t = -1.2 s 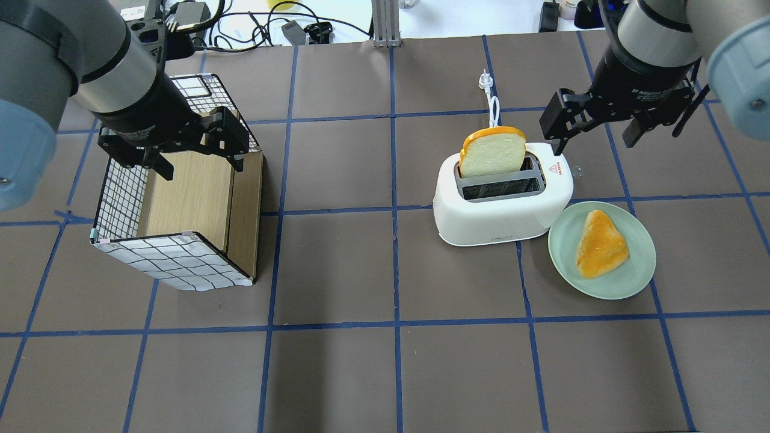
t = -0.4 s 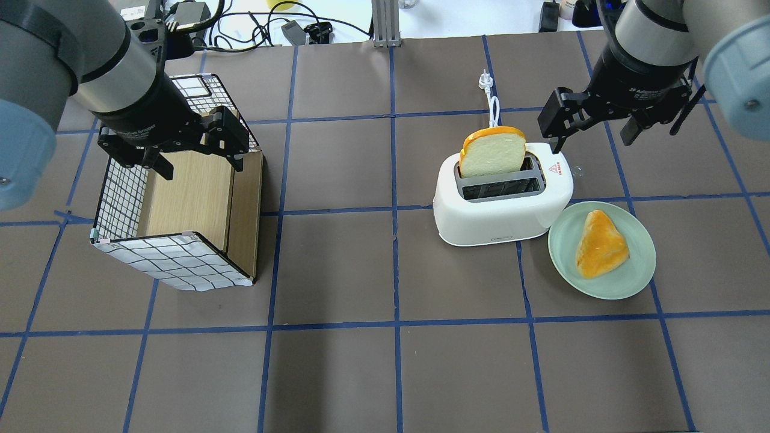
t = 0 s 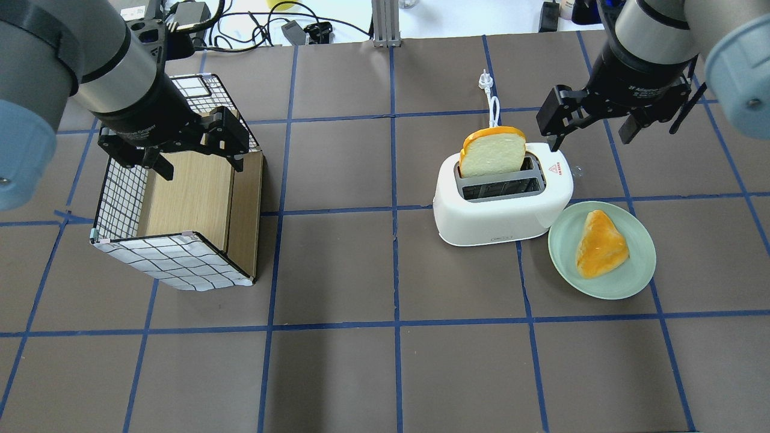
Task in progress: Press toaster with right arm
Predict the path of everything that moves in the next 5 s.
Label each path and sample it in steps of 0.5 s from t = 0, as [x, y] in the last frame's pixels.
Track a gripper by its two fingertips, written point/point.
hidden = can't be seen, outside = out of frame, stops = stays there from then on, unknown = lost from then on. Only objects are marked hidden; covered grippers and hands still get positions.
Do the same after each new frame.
robot's right gripper: [555, 145]/[620, 139] [557, 146]/[623, 139] [559, 147]/[624, 140] [566, 143]/[631, 138] [576, 142]/[633, 139] [616, 143]/[619, 143] [632, 143]/[632, 143] [620, 166]/[620, 166] [596, 176]/[596, 176] [585, 178]/[585, 178] [581, 178]/[581, 179]

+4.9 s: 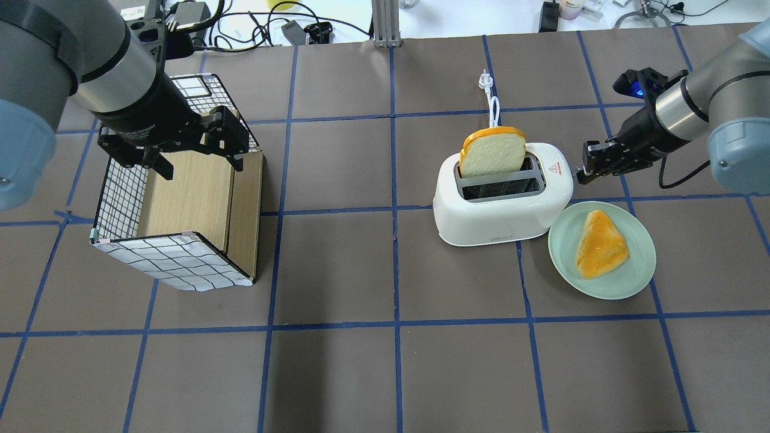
white bread slice with orange crust: [493, 155] [492, 160] [493, 166] [493, 169] [492, 173] [493, 168] [494, 159] stops
robot's right gripper: [581, 178]/[581, 178] [579, 180]/[579, 180] [577, 181]/[577, 181] [576, 182]/[576, 182] [572, 188]/[572, 188] [579, 181]/[579, 181] [588, 157]/[616, 161] [611, 142]/[663, 148] [613, 124]/[672, 129] [550, 133]/[611, 136] [545, 142]/[609, 143]

